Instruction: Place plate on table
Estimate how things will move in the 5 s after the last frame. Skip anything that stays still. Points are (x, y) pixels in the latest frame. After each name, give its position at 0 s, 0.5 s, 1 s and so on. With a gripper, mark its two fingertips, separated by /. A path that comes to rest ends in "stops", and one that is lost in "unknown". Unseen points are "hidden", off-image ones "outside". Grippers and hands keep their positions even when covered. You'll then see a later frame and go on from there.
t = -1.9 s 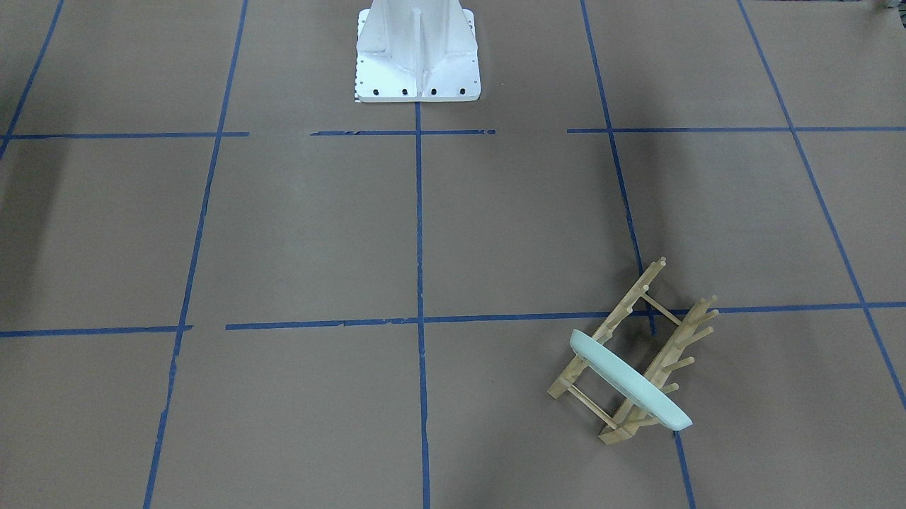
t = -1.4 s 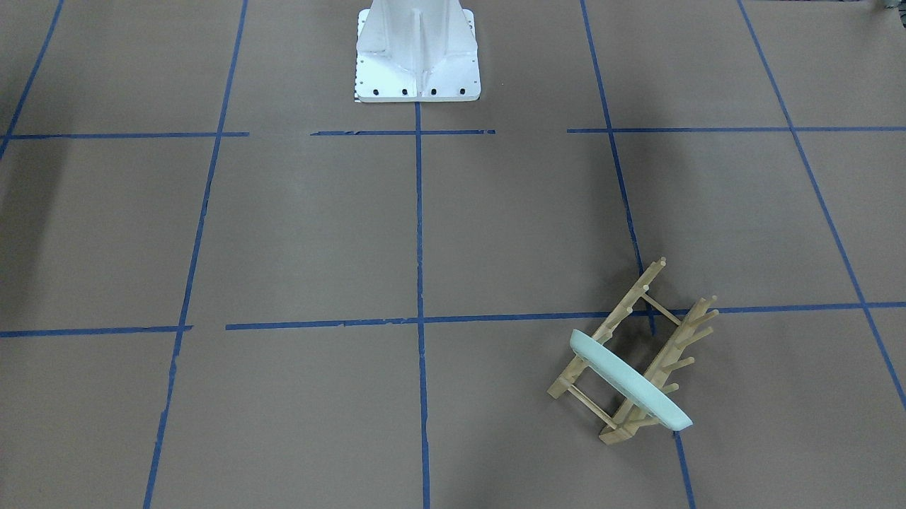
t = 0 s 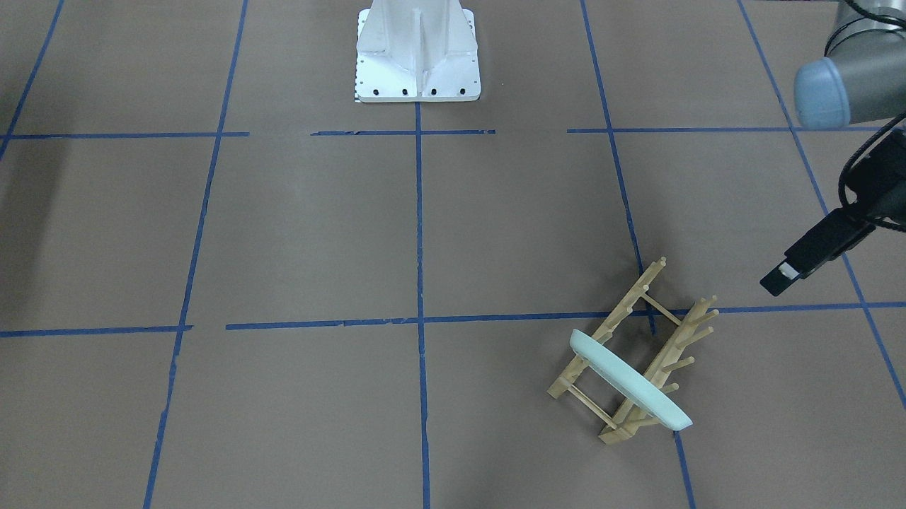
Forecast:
pale green plate: (630, 380) (630, 380) (630, 380) (630, 380) (632, 383) (634, 386) (656, 376) (705, 331) (703, 263) (624, 208) (554, 164)
robot's left gripper: (798, 274)/(769, 287) (683, 320)/(665, 338) (665, 348)/(648, 365) (653, 368)/(636, 386) (645, 384)/(633, 396) (639, 390)/(637, 392) (660, 388)/(659, 389) (723, 354)/(722, 355) (732, 232)/(729, 232) (593, 166)/(588, 166) (510, 160)/(505, 161)

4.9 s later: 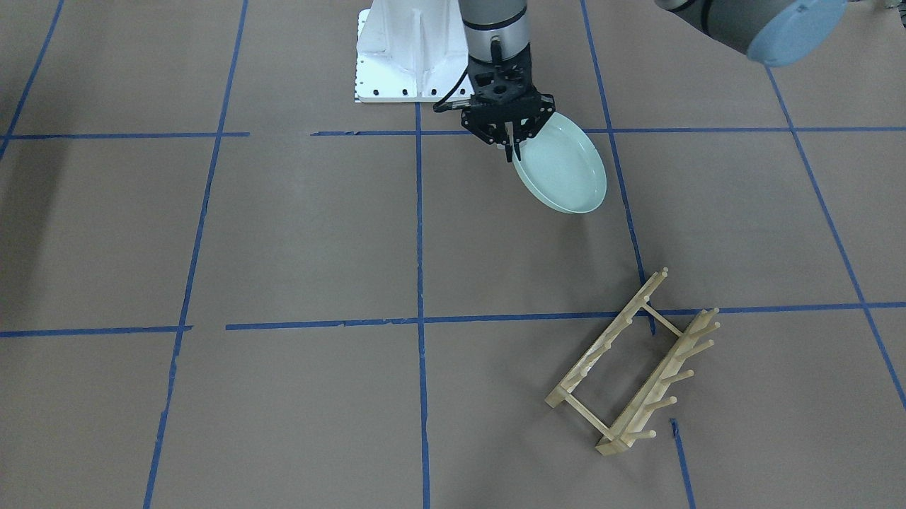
pale green plate: (559, 163) (533, 168) (506, 173) (492, 179) (488, 187) stops
robot's left gripper: (517, 160)/(513, 161) (492, 159)/(488, 159) (467, 172)/(463, 173) (455, 176)/(440, 177) (490, 189)/(439, 192) (609, 220)/(536, 211) (889, 246)/(800, 224) outside outside outside outside

